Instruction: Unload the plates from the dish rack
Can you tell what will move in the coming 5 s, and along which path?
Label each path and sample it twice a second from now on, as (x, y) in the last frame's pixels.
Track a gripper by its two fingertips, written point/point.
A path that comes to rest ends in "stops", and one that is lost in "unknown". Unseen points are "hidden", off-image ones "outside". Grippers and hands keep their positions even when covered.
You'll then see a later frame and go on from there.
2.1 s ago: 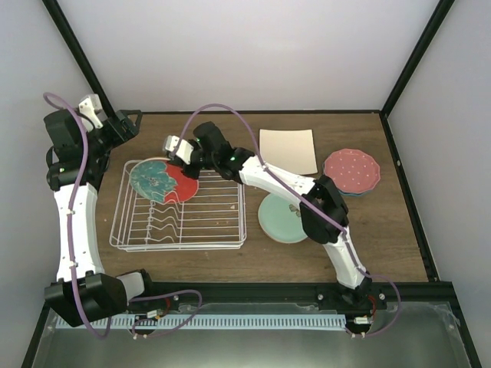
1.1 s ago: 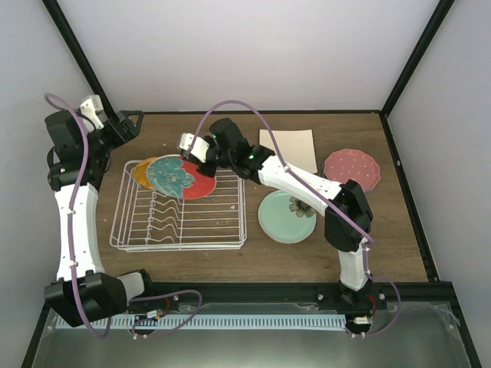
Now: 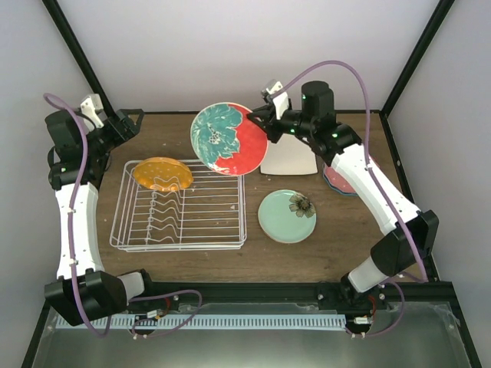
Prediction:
red and teal floral plate: (229, 139) (257, 122) (299, 170) (296, 190) (292, 205) (293, 208) (296, 212) (297, 213) (291, 215) stops
robot's right gripper: (248, 115)/(250, 114) (282, 101)/(284, 101) (326, 154)/(327, 154) (320, 184)/(321, 184) (316, 190)/(317, 190) (316, 192)/(317, 192) (314, 194)/(320, 197) (313, 194)/(324, 198) (308, 196)/(319, 199) (307, 174)/(319, 176) (197, 131)/(206, 122)

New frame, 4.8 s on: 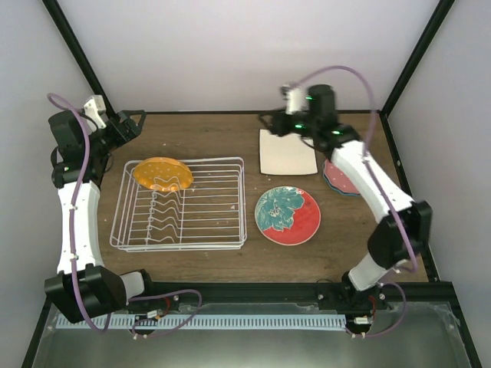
orange polka-dot plate: (163, 174) (163, 174) (164, 175) (167, 177) (169, 178) (168, 172) (165, 170) (191, 145) (226, 113) (275, 100) (323, 124)
robot's right gripper: (259, 118)/(270, 115) (168, 170)/(176, 154) (162, 168)/(169, 151) (167, 166)/(169, 161) (172, 167)/(174, 162) (171, 162)/(173, 157) (168, 164)/(170, 158) (169, 159)/(170, 153) (200, 118)/(204, 112) (299, 87)/(304, 88) (356, 121)/(359, 125)

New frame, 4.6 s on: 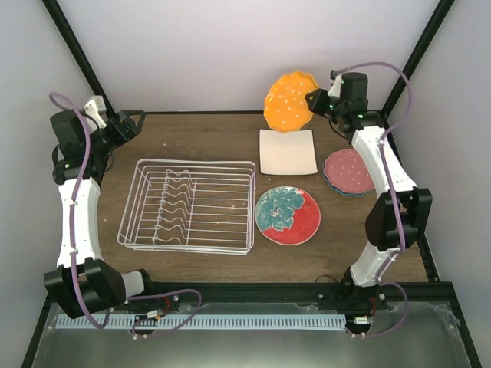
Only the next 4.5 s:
orange polka-dot plate: (292, 102) (333, 131) (348, 152) (353, 163) (353, 168) stops
robot's left gripper: (126, 125)/(144, 113) (127, 126)/(144, 113) (127, 125)/(145, 114) (127, 126)/(145, 114) (127, 126)/(145, 114) (127, 126)/(145, 114) (125, 125)/(144, 114) (125, 126)/(145, 116) (127, 129)/(148, 121) (145, 138)/(168, 133)
robot's right gripper: (308, 96)/(312, 98) (364, 129)/(367, 133) (369, 161)/(372, 165) (371, 166)/(374, 171) (370, 166)/(373, 171) (366, 174)/(373, 184) (367, 176)/(376, 187) (367, 173)/(377, 186) (365, 156)/(383, 176) (339, 144)/(362, 157)

